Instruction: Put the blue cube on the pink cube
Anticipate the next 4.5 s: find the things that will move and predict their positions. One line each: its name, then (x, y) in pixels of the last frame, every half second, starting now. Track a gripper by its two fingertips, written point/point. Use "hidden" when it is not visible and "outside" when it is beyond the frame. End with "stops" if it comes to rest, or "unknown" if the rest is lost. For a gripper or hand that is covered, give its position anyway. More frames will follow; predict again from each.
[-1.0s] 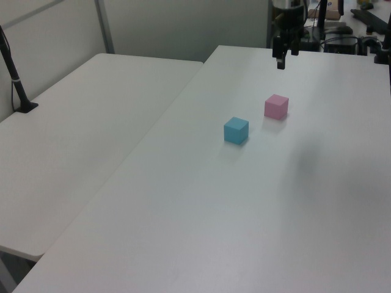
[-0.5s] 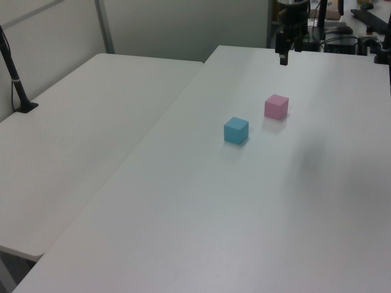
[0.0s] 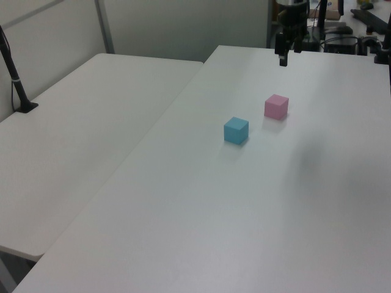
blue cube: (236, 131) (236, 131) (236, 131) (236, 131) (236, 130) (246, 115) (269, 90) (277, 92) stops
gripper: (297, 54)/(284, 66) (270, 75)/(257, 86) (249, 107)/(237, 119) (247, 116)/(234, 128) (242, 124)/(234, 133) (252, 104)/(246, 112) (275, 82)/(269, 90) (283, 86)/(277, 94) (292, 64)/(281, 76) (287, 61)/(275, 74)

